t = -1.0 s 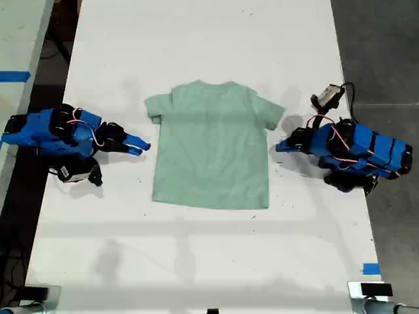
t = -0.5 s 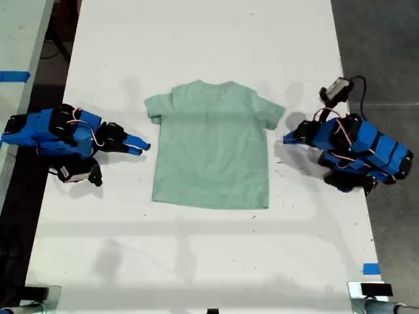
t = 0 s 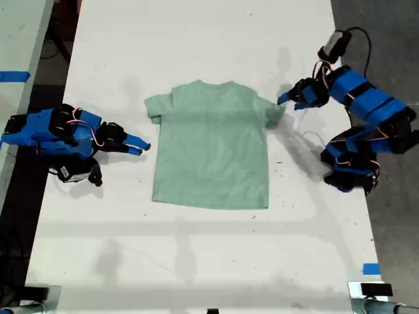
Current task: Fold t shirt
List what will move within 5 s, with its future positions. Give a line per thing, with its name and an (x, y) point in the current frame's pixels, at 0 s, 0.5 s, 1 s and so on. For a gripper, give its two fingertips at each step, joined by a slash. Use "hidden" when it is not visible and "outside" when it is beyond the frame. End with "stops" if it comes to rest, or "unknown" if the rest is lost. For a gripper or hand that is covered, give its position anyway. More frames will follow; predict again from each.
robot's right gripper: (294, 102)/(305, 107) (294, 107)/(295, 108) (238, 101)/(244, 102) (292, 99)/(294, 100) (281, 150)/(282, 151) stops

